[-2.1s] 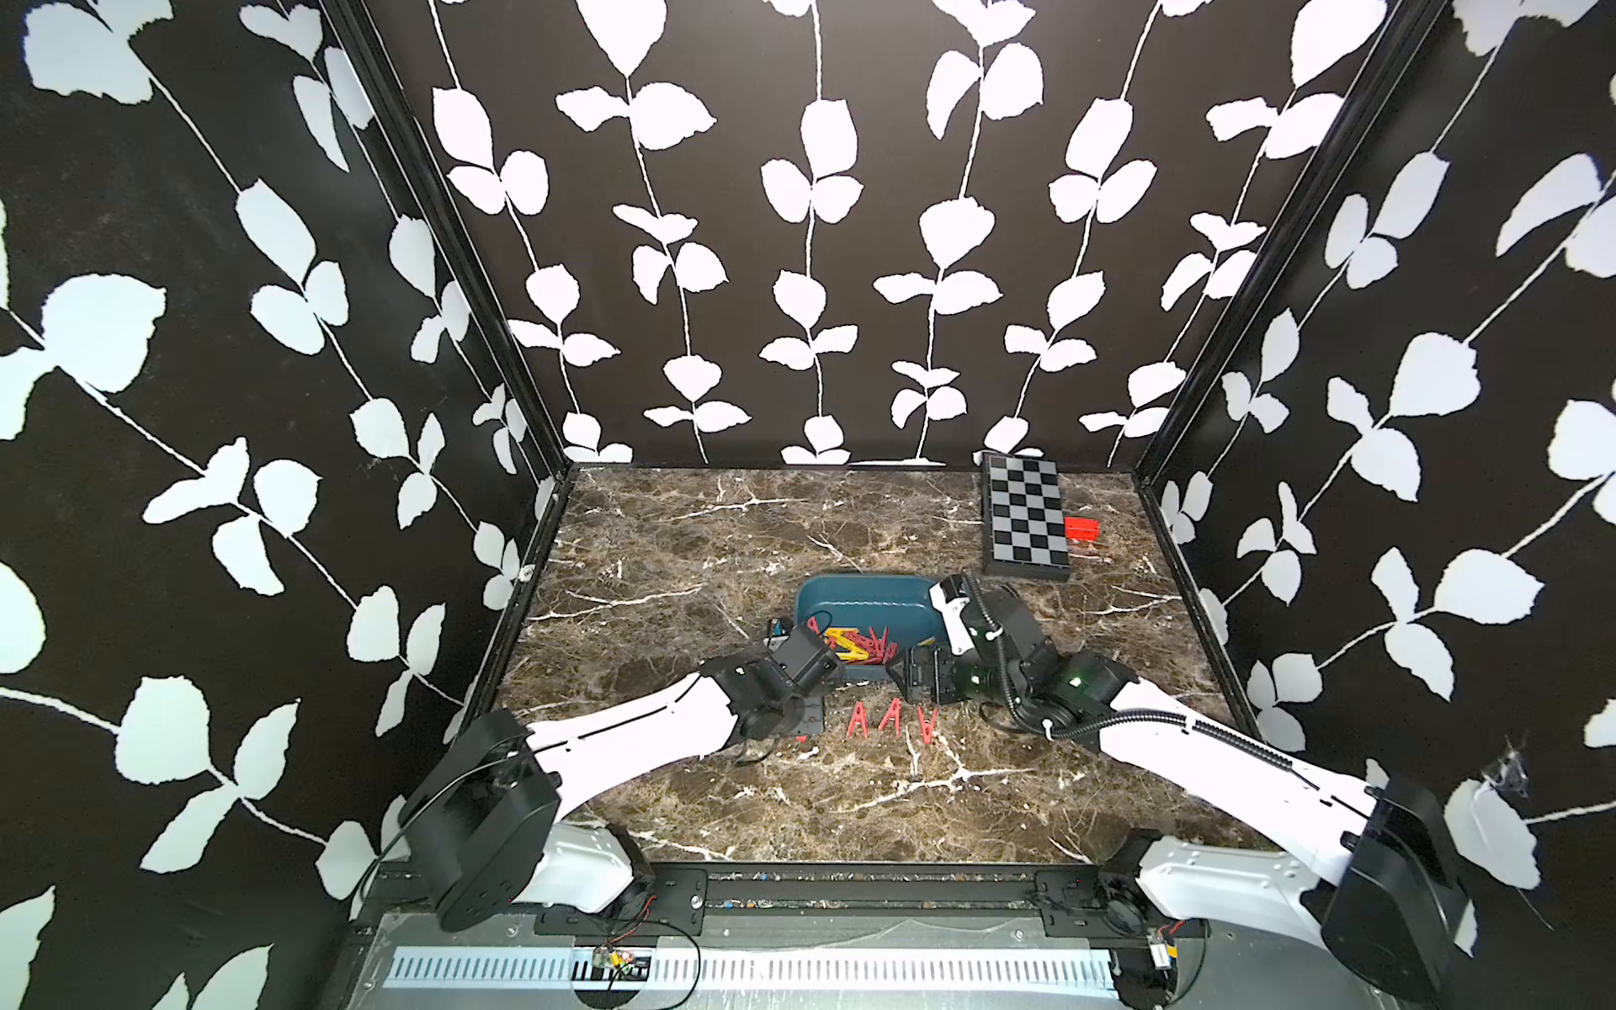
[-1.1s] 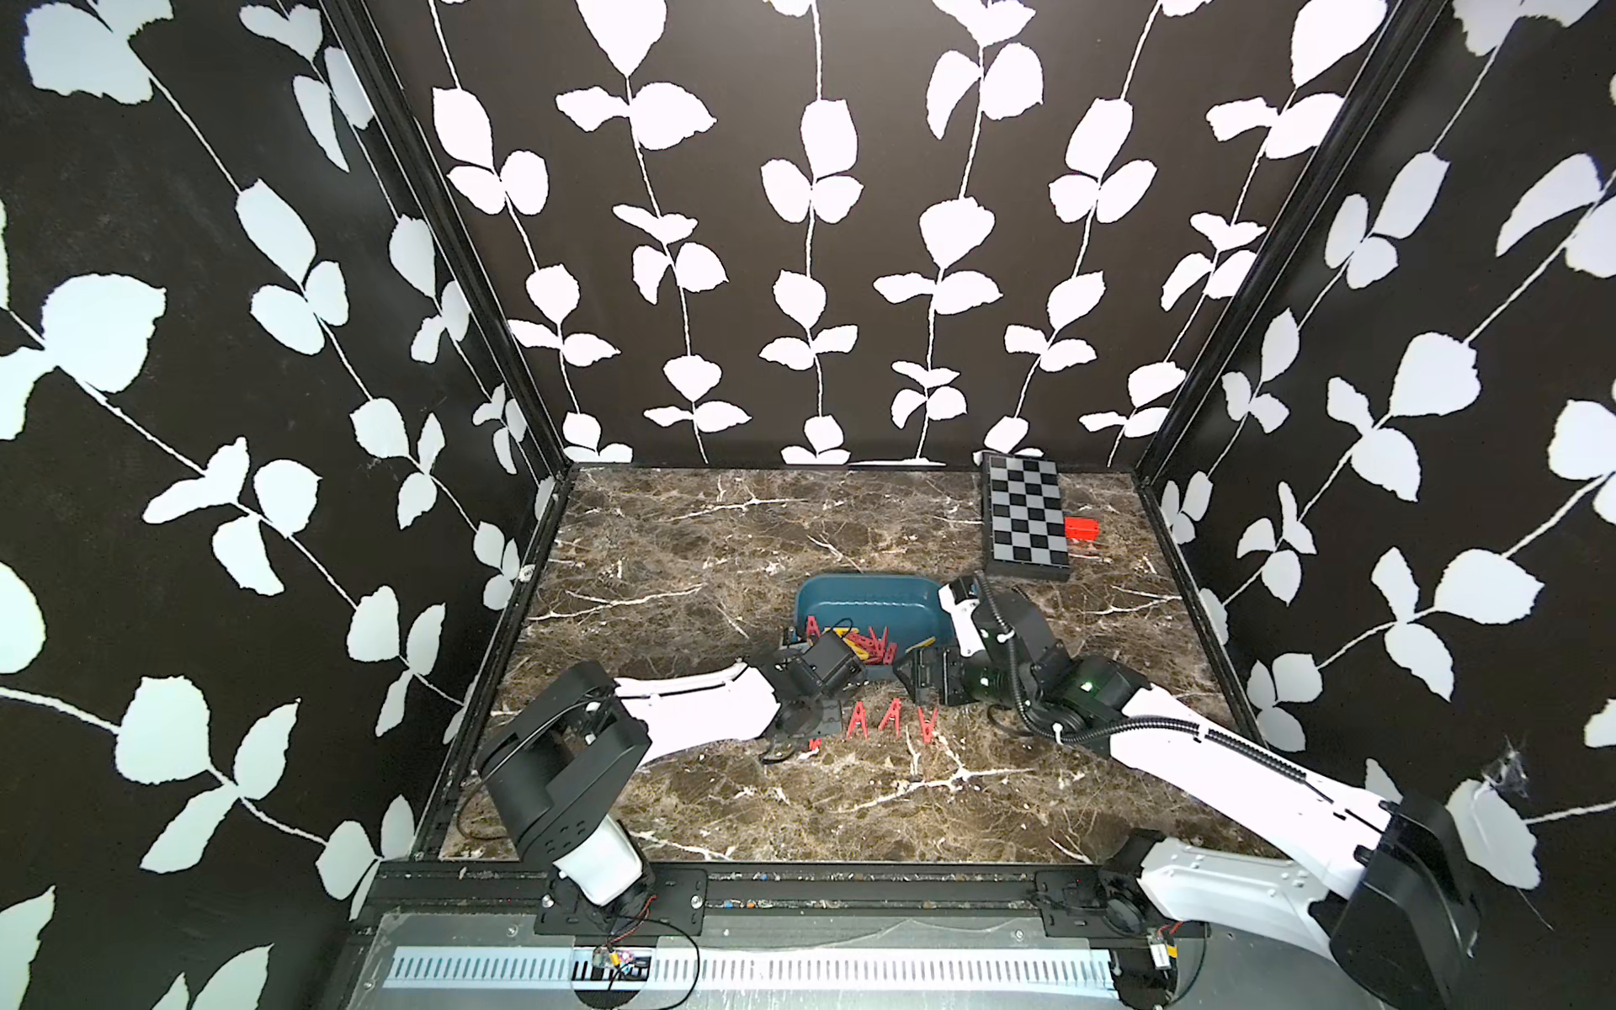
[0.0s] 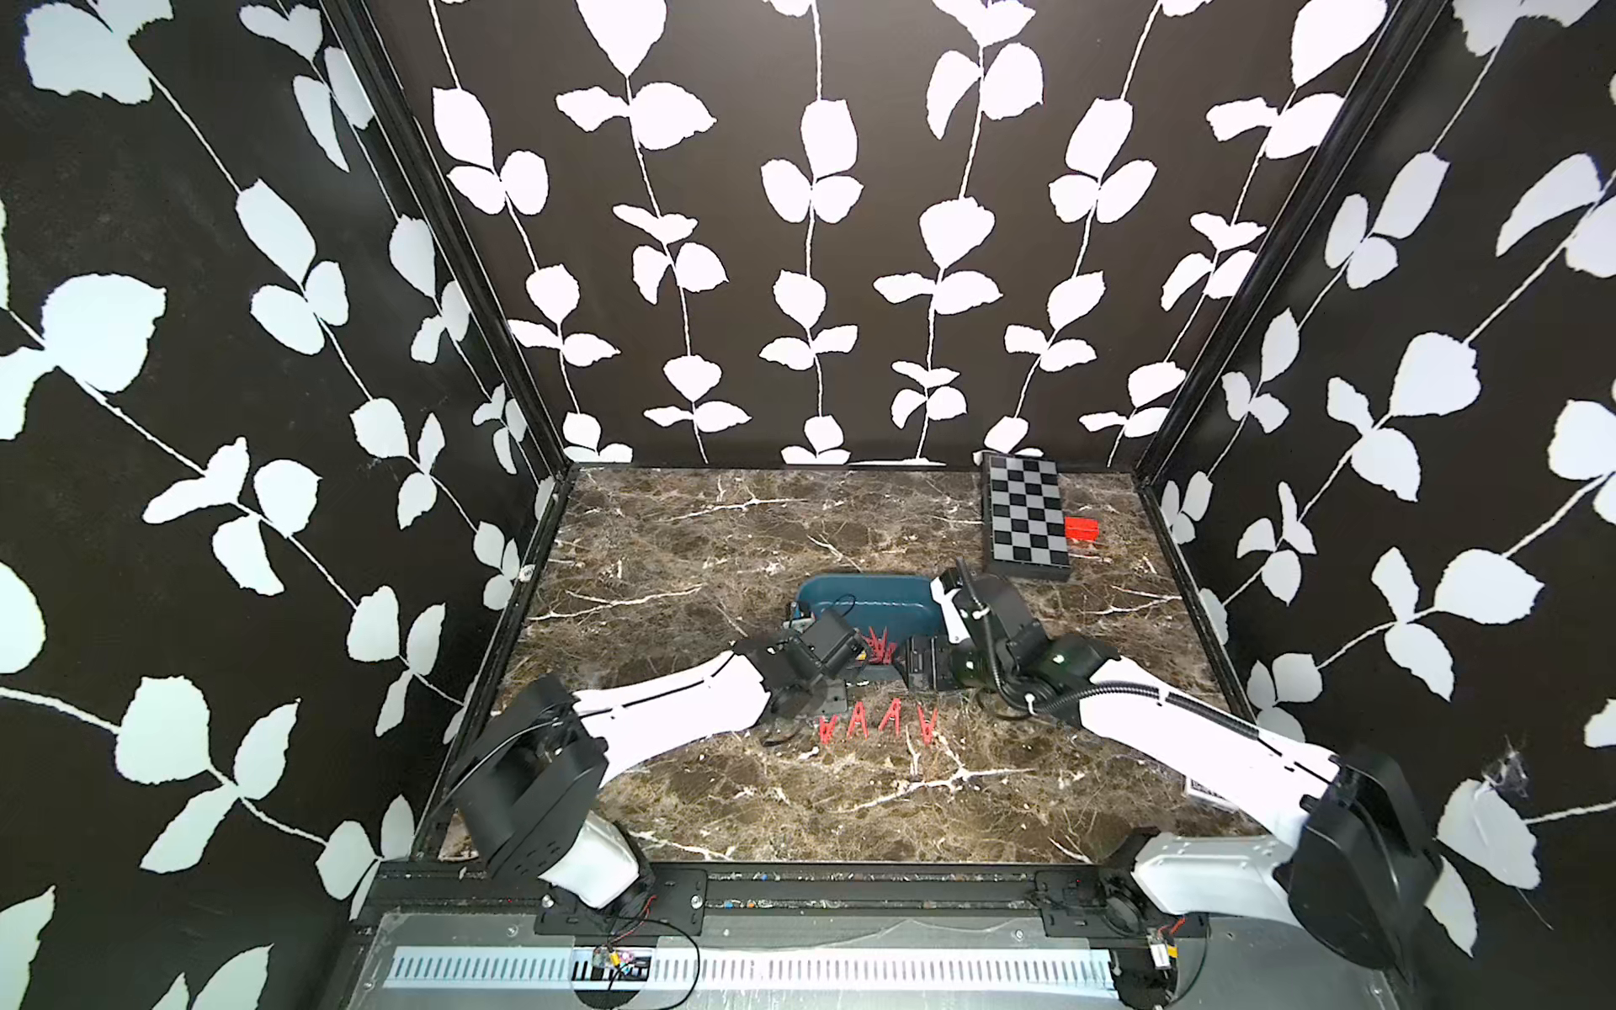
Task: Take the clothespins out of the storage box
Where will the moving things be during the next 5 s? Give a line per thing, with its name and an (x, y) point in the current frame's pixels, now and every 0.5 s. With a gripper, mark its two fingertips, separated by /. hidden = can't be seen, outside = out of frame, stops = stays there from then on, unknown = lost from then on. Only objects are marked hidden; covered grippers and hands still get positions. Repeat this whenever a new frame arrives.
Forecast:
red clothespin: (884, 649) (885, 651) (888, 653) (892, 654) (900, 649) (927, 662) (969, 710) (974, 733) stops
left gripper: (886, 687)/(884, 667) (817, 678)/(824, 640) (800, 665)/(812, 620) (795, 662)/(809, 616) (804, 663)/(816, 617) (831, 669)/(835, 625) (858, 679)/(860, 639) (866, 679)/(869, 639) (865, 678)/(867, 636) (851, 663)/(868, 646) (841, 647)/(869, 647)
right gripper: (894, 654)/(906, 689) (888, 646)/(909, 656) (886, 648)/(911, 645) (887, 646)/(908, 644) (894, 640)/(910, 638) (919, 654)/(936, 652) (961, 705)/(976, 705) (965, 731)/(981, 731) (959, 729)/(981, 729) (946, 682)/(960, 704) (943, 635)/(947, 674)

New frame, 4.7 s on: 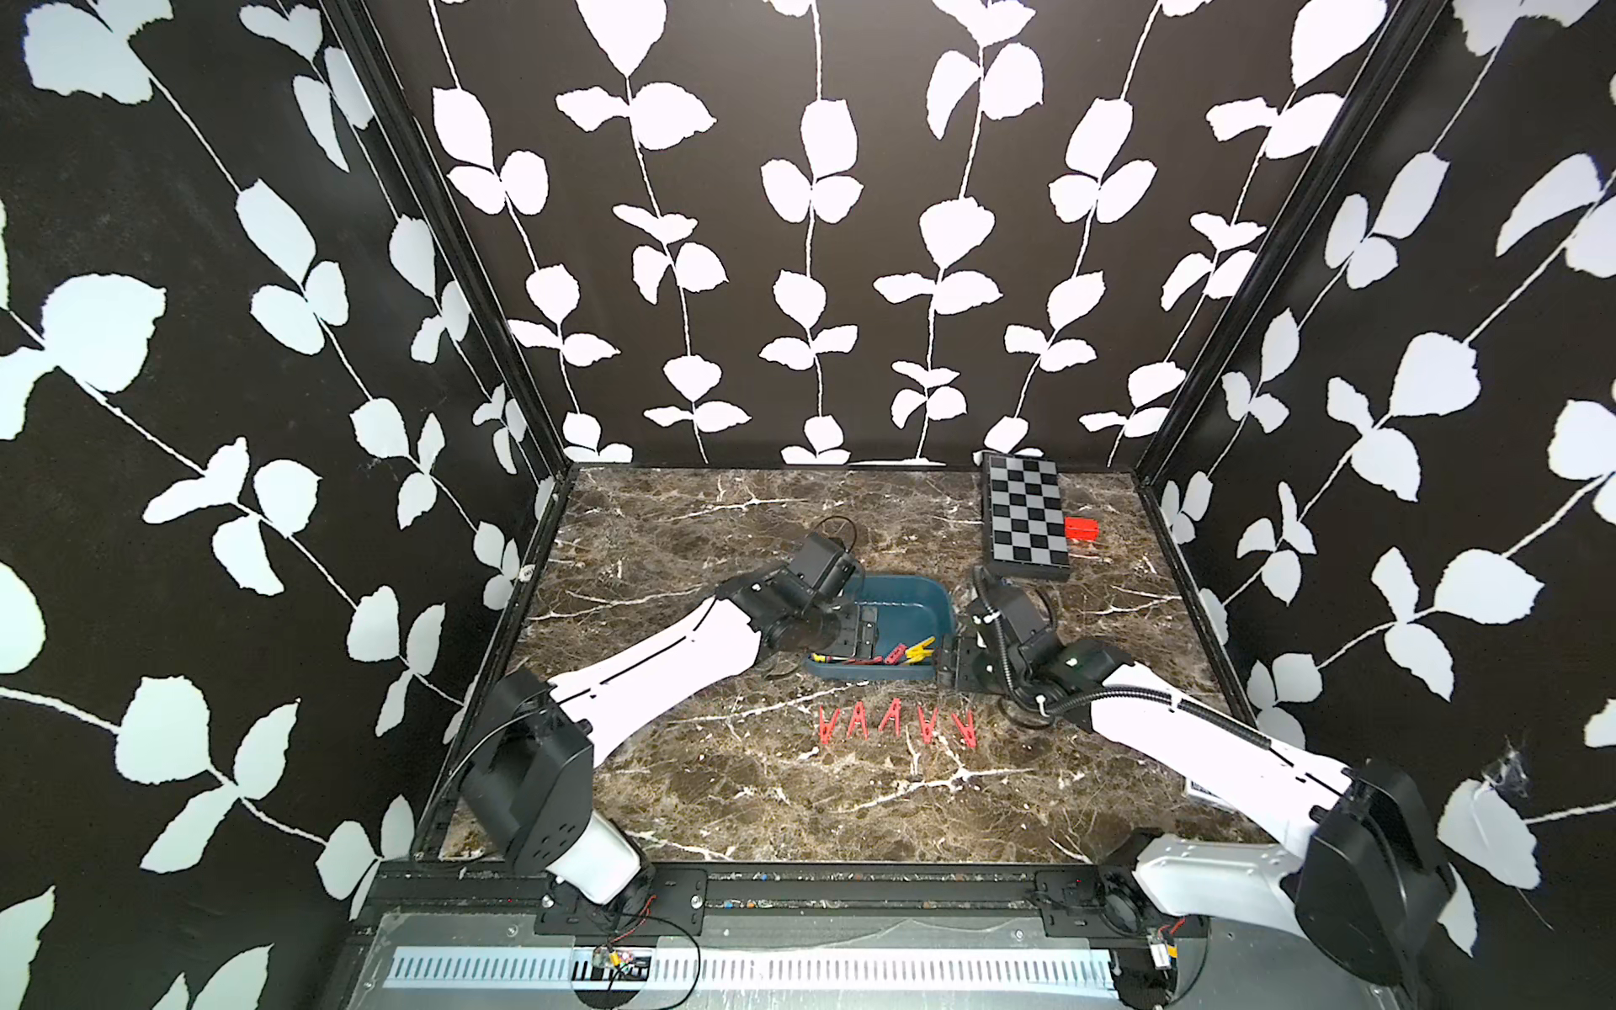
left gripper: (843, 654)/(869, 654) (840, 643)/(869, 643) (826, 637)/(855, 637) (814, 636)/(841, 636) (819, 636)/(846, 636) (832, 635)/(860, 636) (846, 634)/(873, 636) stops
right gripper: (939, 651)/(944, 689) (945, 624)/(948, 664) (941, 612)/(945, 652) stops

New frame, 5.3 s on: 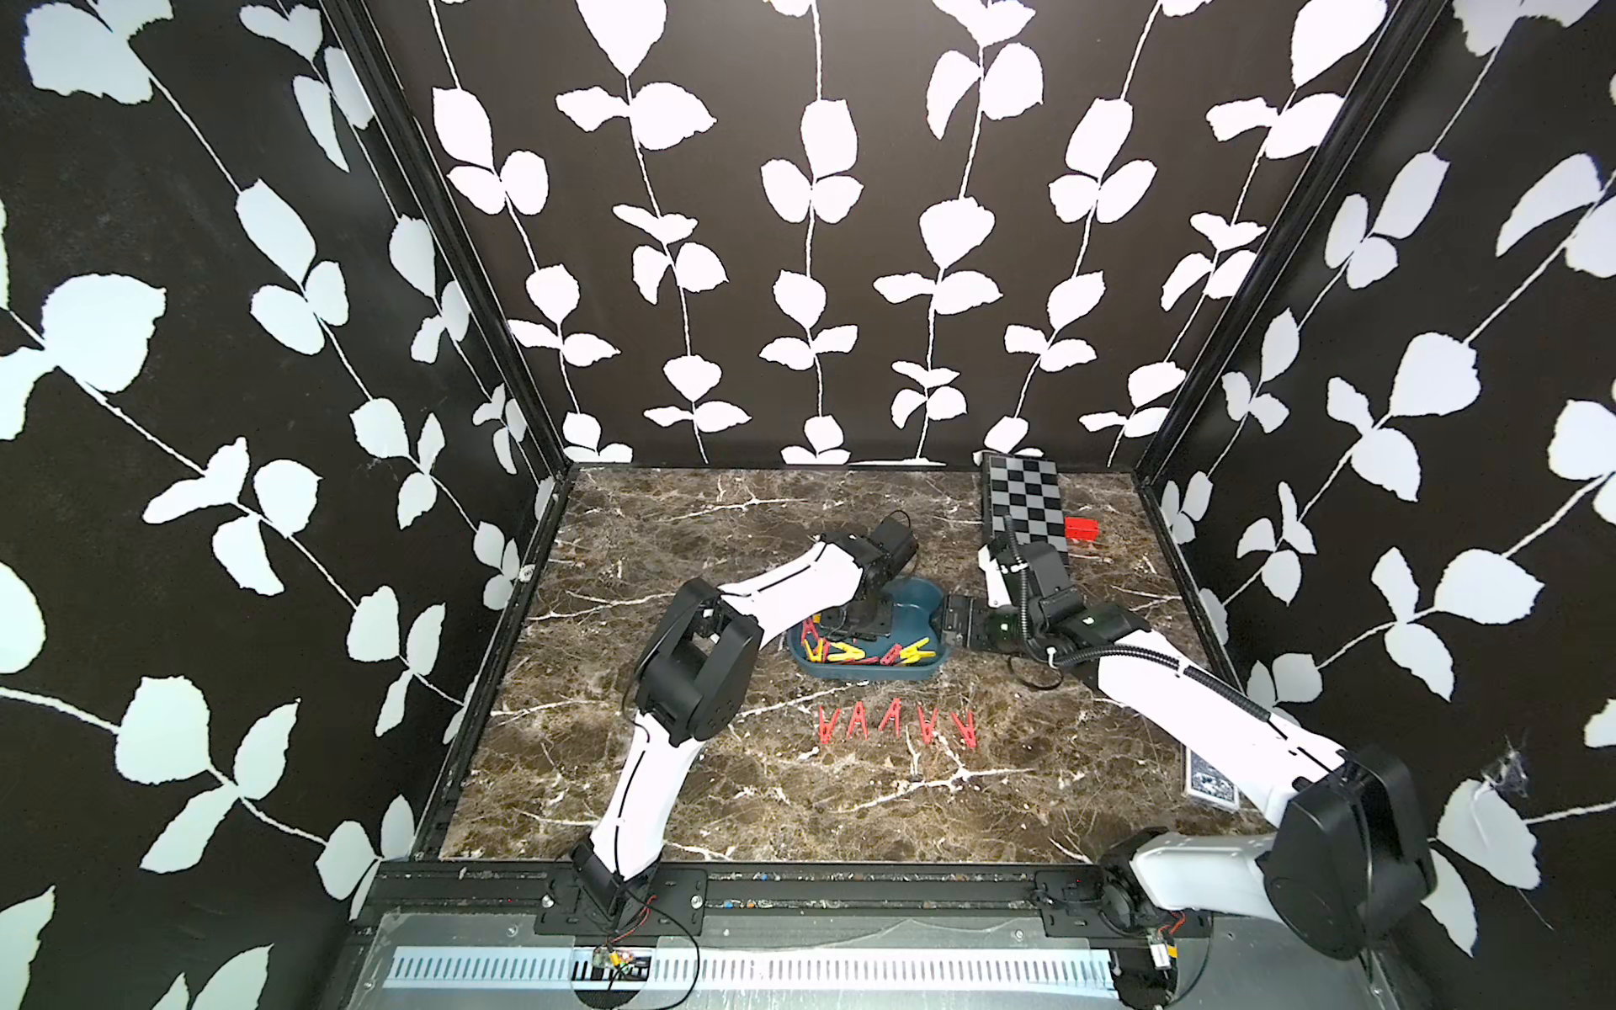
red clothespin: (856, 649) (851, 646) (851, 646) (848, 643) (836, 631) hidden hidden hidden hidden (800, 728) (800, 727)
left gripper: (846, 639)/(874, 639) (836, 634)/(861, 636) (841, 639)/(860, 641) (838, 639)/(856, 639) (821, 643)/(838, 643) (783, 715)/(800, 715) (788, 737)/(806, 737) (792, 742)/(811, 742) (790, 742)/(813, 742) (781, 699)/(799, 678) (776, 674)/(782, 631)
right gripper: (944, 606)/(949, 646) (944, 606)/(949, 646) (943, 606)/(948, 646) (935, 608)/(942, 647) (913, 618)/(929, 656) (885, 643)/(905, 676) (879, 648)/(898, 681) (878, 649)/(895, 682) (876, 649)/(894, 682) (848, 631)/(869, 658) (831, 636)/(857, 650)

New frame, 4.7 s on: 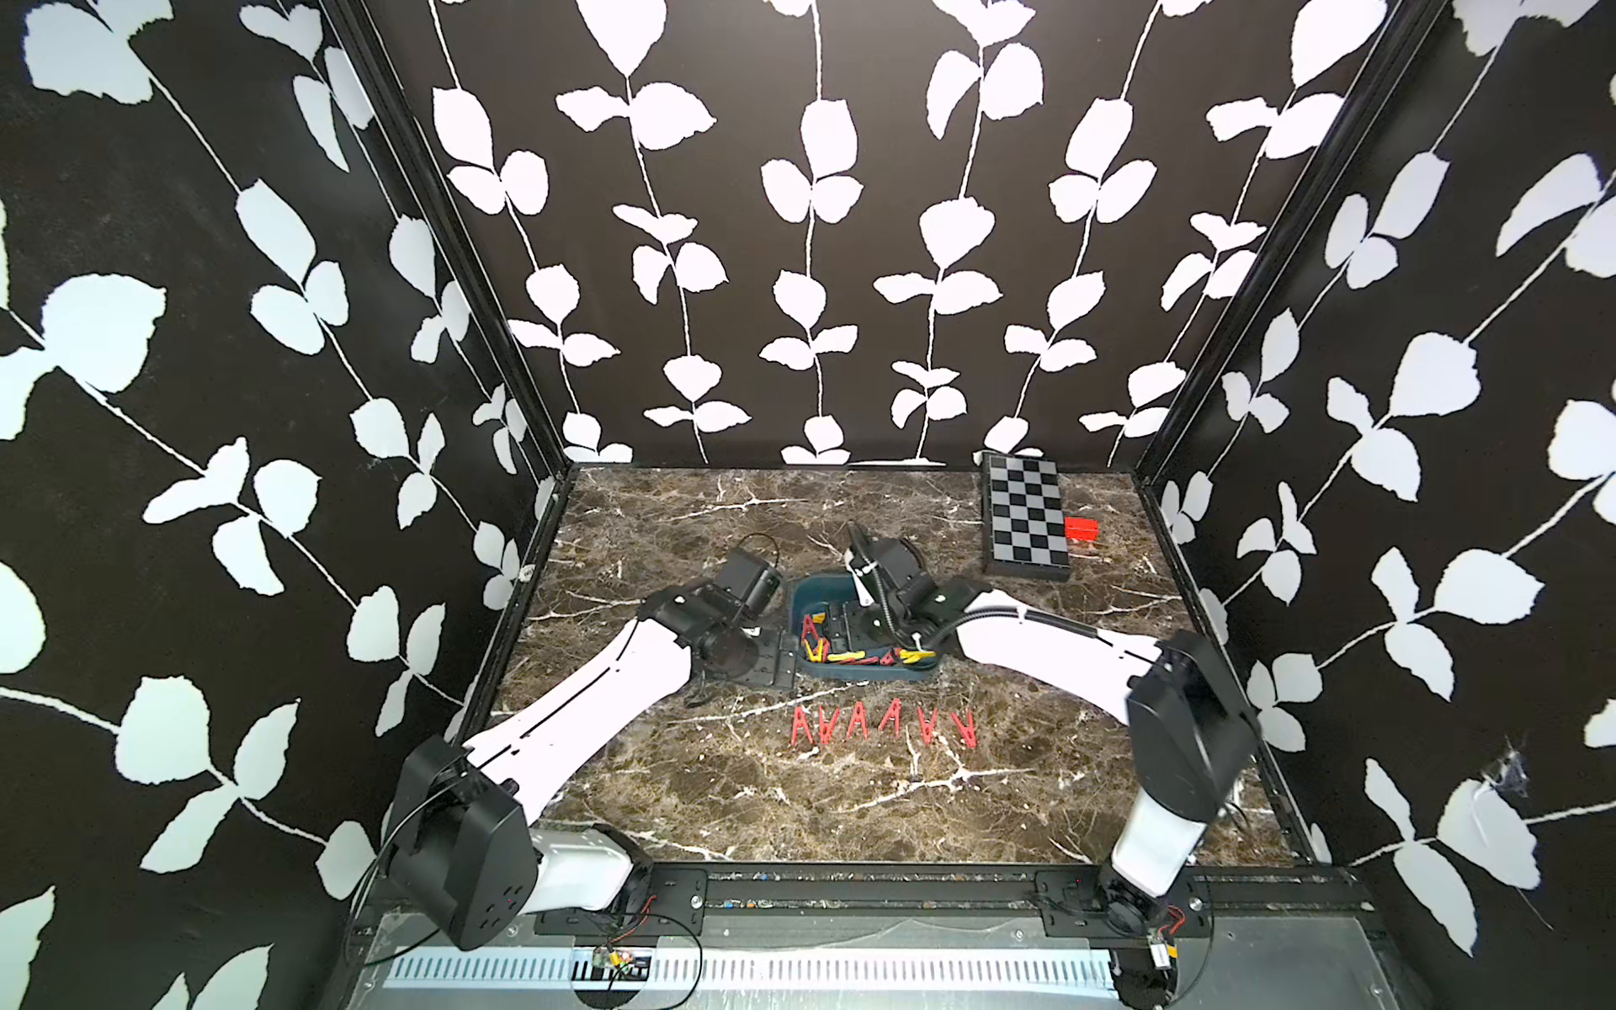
yellow clothespin: (841, 651) (841, 651) (841, 651) (841, 651) (848, 651) (875, 662) (929, 687) hidden hidden hidden (997, 720)
left gripper: (780, 684)/(788, 641) (773, 667)/(778, 624) (777, 654)/(779, 611) (782, 645)/(782, 602) (784, 645)/(784, 604) (794, 646)/(794, 607) (816, 646)/(816, 609) (823, 646)/(823, 611) stops
right gripper: (831, 631)/(856, 651) (831, 639)/(858, 649) (832, 640)/(857, 647) (835, 641)/(853, 645) (843, 643)/(858, 644) (869, 658)/(885, 657) (919, 692)/(937, 689) (972, 740)/(990, 737) (982, 742)/(1000, 740) (980, 740)/(1002, 738) (964, 716)/(996, 715)

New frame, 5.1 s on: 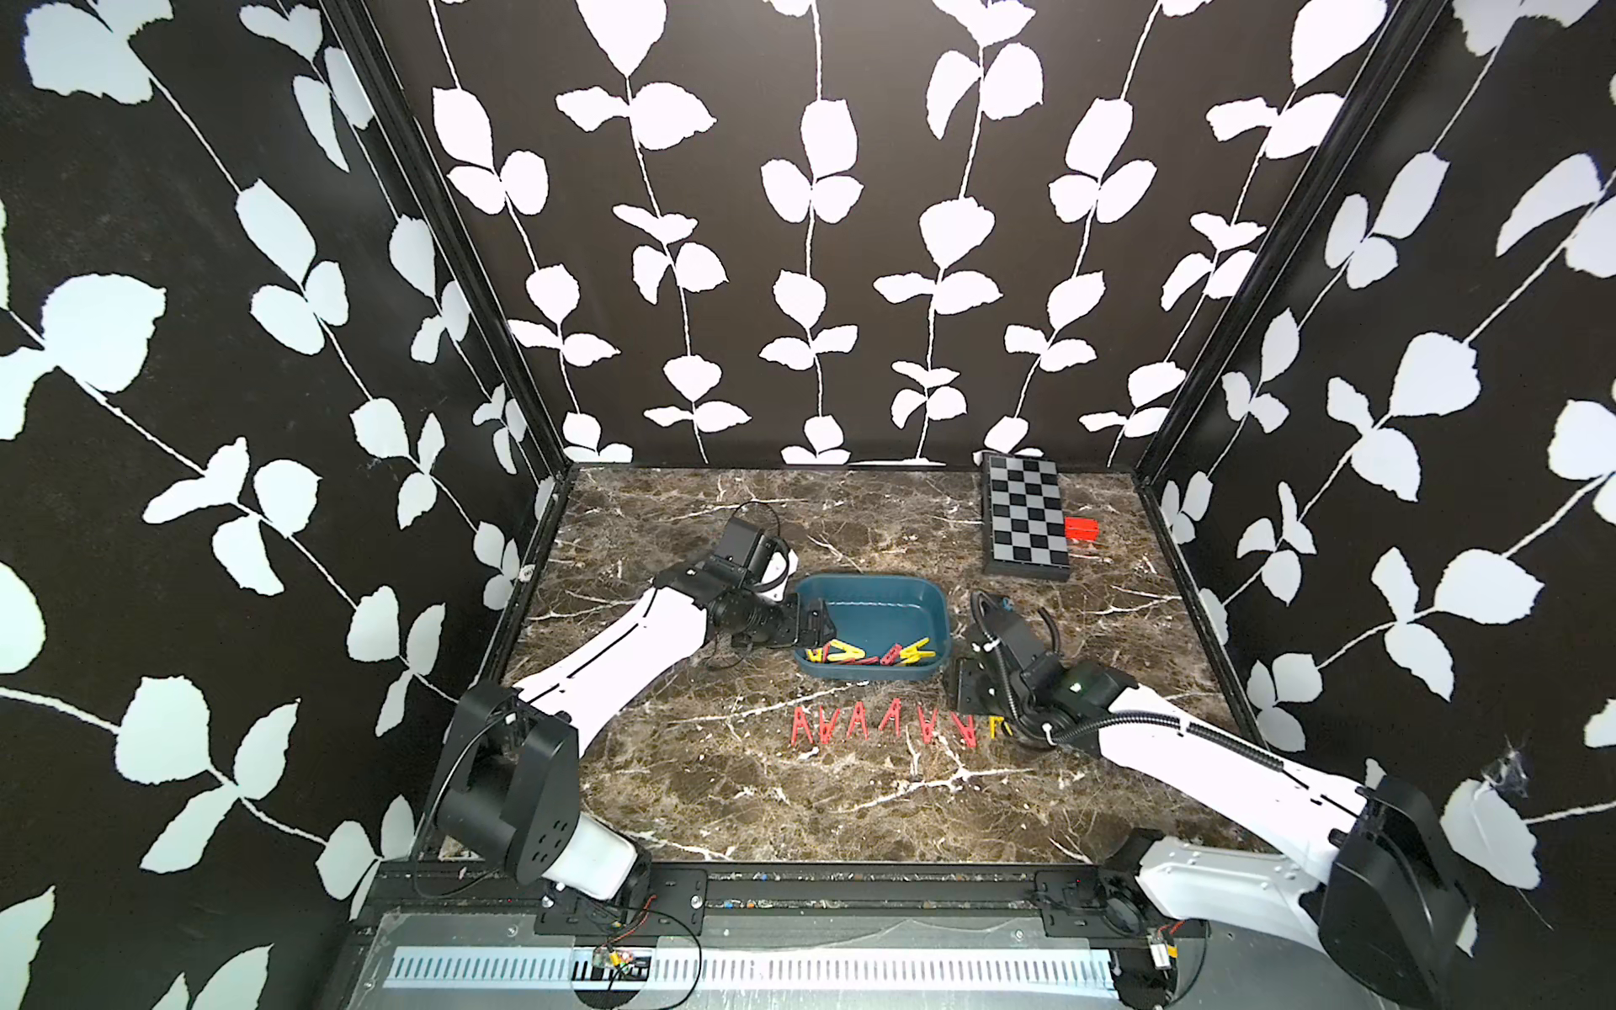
yellow clothespin: (818, 651) (816, 651) (816, 653) (816, 654) (819, 655) (819, 646) (786, 675) (774, 723) stops
left gripper: (828, 644)/(828, 611) (811, 636)/(836, 624) (808, 641)/(834, 632) (806, 645)/(832, 641) (810, 649)/(829, 647) (812, 639)/(828, 638) (779, 668)/(796, 668) (767, 715)/(785, 715) (765, 731)/(785, 731) (763, 722)/(791, 720) (767, 696)/(786, 677)
right gripper: (960, 710)/(995, 710) (906, 616)/(917, 649) (900, 616)/(915, 647) (894, 616)/(912, 645) (888, 616)/(908, 644) (883, 619)/(905, 645) (870, 633)/(893, 660) (860, 644)/(885, 672) (858, 646)/(884, 674) (858, 638)/(882, 666) (845, 634)/(867, 658)

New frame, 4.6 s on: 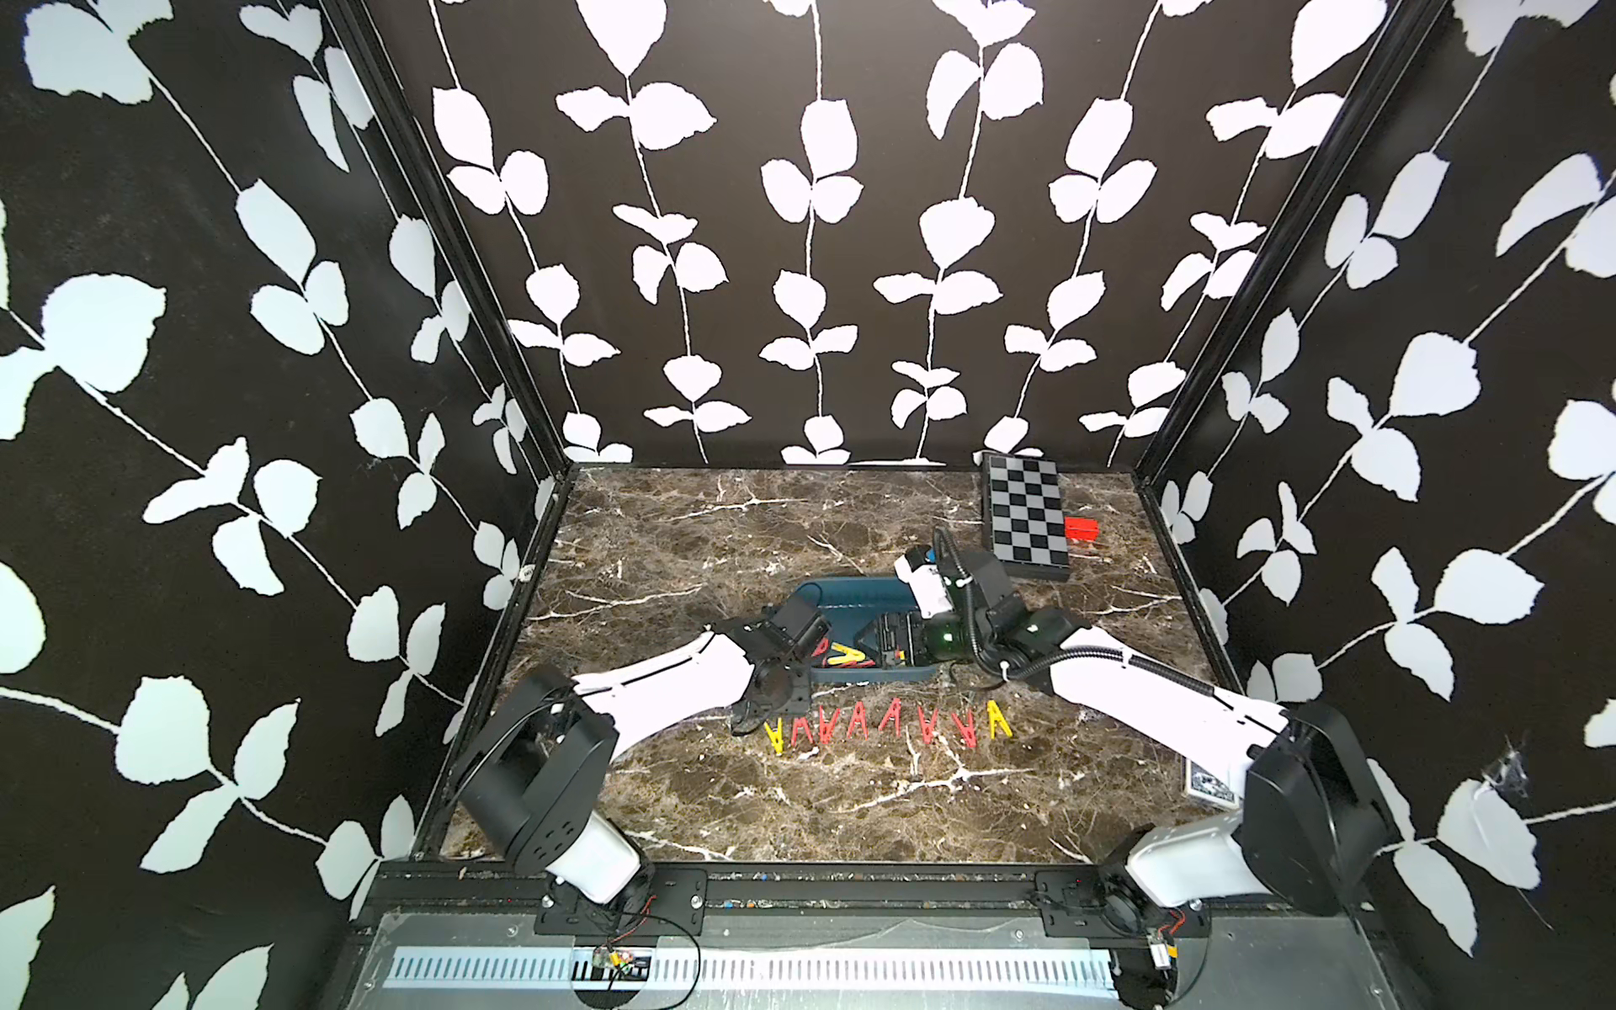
left gripper: (763, 720)/(793, 717) (768, 690)/(785, 667) (774, 660)/(777, 616) (773, 653)/(773, 605) stops
right gripper: (858, 636)/(881, 664) (841, 633)/(864, 656) (824, 629)/(847, 648) (818, 639)/(841, 653) (821, 647)/(843, 656) (828, 647)/(848, 653) (829, 645)/(850, 651) (826, 649)/(848, 655) (830, 649)/(852, 656) (857, 640)/(878, 642) (846, 633)/(869, 634)

